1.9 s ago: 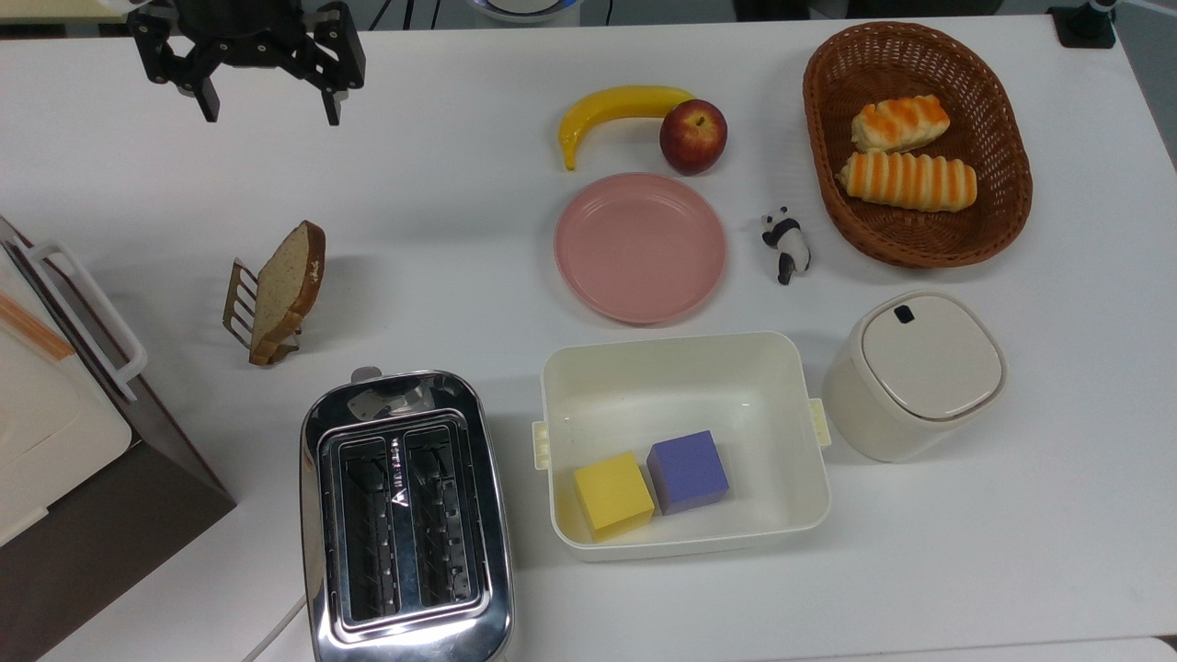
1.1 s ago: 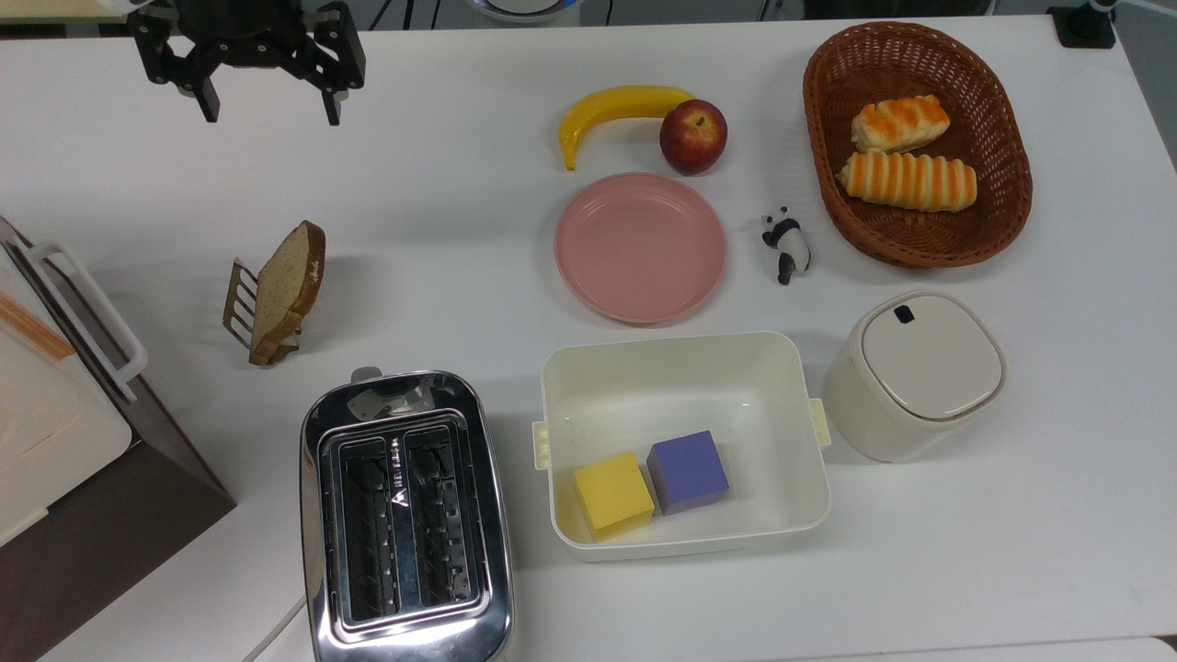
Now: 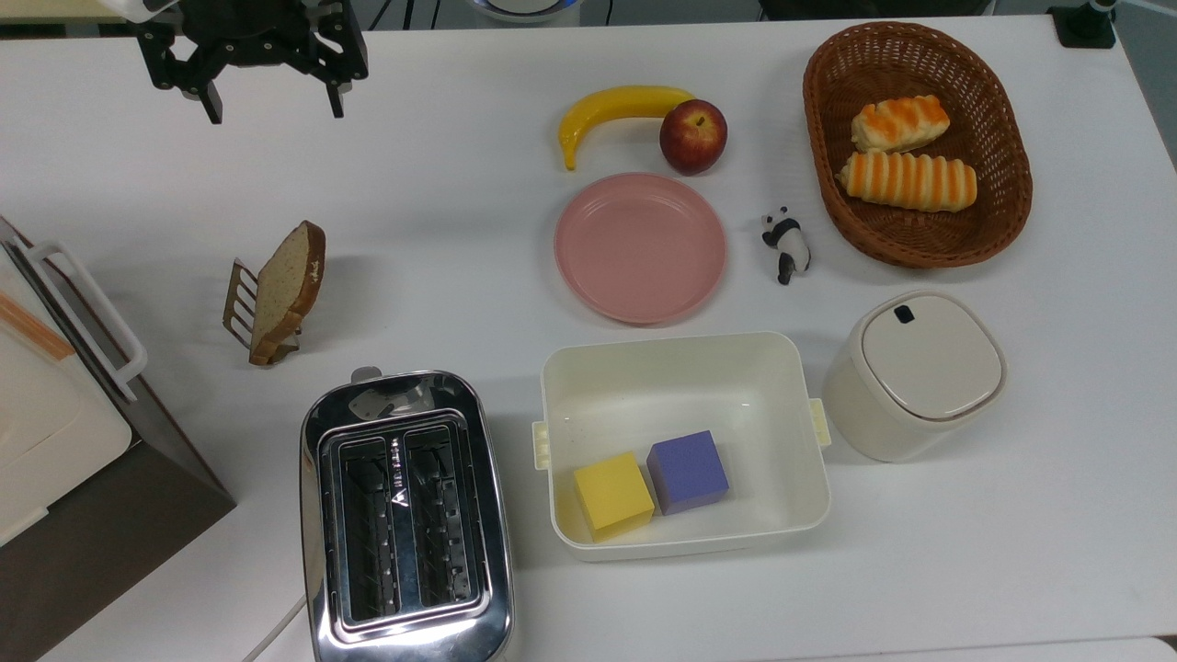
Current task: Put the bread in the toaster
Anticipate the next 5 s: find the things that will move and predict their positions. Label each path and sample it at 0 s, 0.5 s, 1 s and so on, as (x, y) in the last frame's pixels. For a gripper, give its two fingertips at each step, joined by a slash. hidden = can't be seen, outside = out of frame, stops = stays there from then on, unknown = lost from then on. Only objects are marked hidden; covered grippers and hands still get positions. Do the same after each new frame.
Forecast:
gripper: (223, 114)/(334, 110) (227, 115)/(338, 110) (230, 118)/(338, 113) (245, 180)/(345, 176) (250, 225)/(345, 225) (246, 234)/(332, 234) (277, 239)/(305, 239) (277, 238)/(302, 239) (251, 237)/(343, 236) (260, 244)/(332, 243) (291, 248)/(301, 248)

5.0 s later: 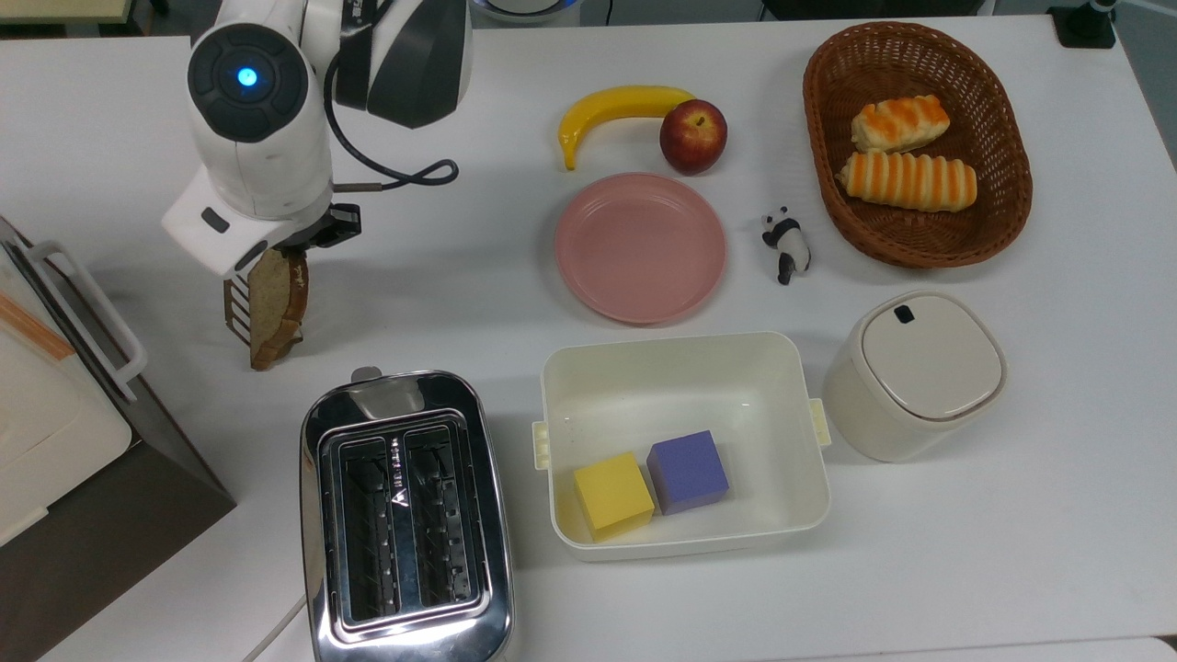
slice of bread: (276, 300) (260, 293) (232, 280) (223, 342) (238, 398) (301, 434) (327, 458) (346, 462) (361, 454) (356, 443) (346, 440)
gripper: (291, 248)/(301, 248) (267, 235)/(277, 235) (240, 212)/(250, 213) (247, 259)/(258, 260) (272, 311)/(283, 313) (339, 350)/(351, 350) (357, 377)/(368, 377) (365, 381)/(376, 381) (389, 369)/(400, 369) (389, 367)/(402, 366) (356, 363)/(409, 360)

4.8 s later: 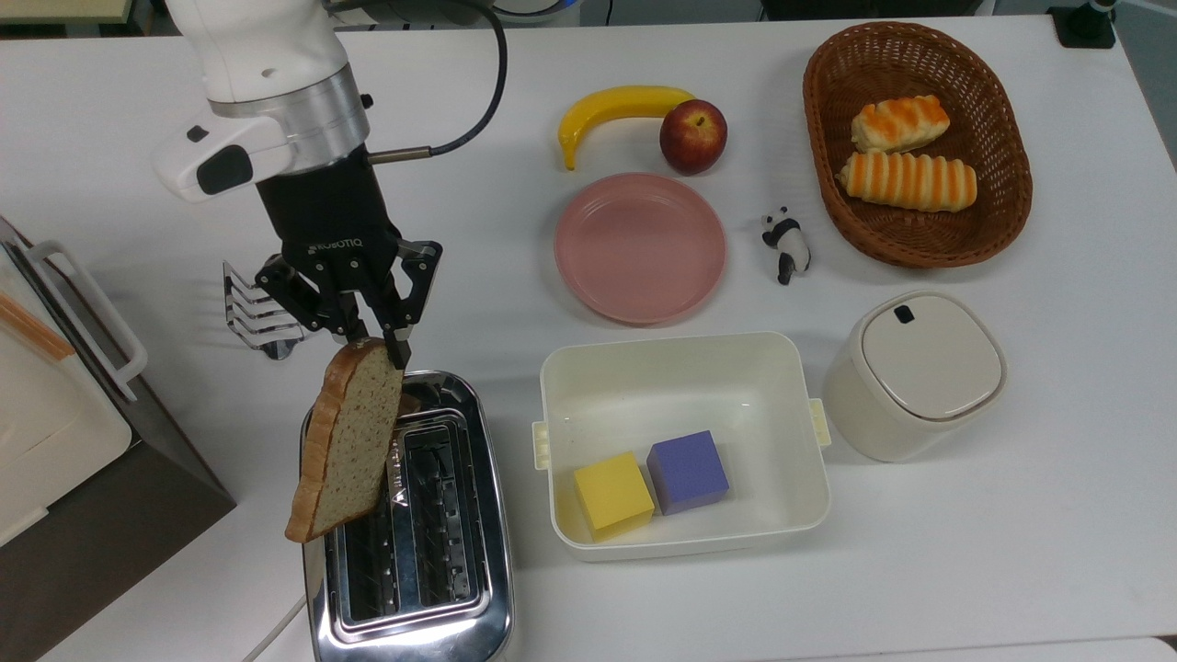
slice of bread: (346, 440) (347, 441) (348, 441) (348, 441) (359, 421) (360, 418) (346, 432) (346, 450) (354, 534) (355, 544) (355, 544)
gripper: (373, 365)/(401, 364) (351, 361)/(409, 358) (373, 363)/(386, 362) (371, 361)/(382, 361) (384, 341)/(395, 340) (384, 337)/(395, 336) (370, 351)/(381, 350) (347, 353)/(403, 350) (344, 353)/(404, 349) (313, 318)/(411, 310) (292, 188)/(399, 177)

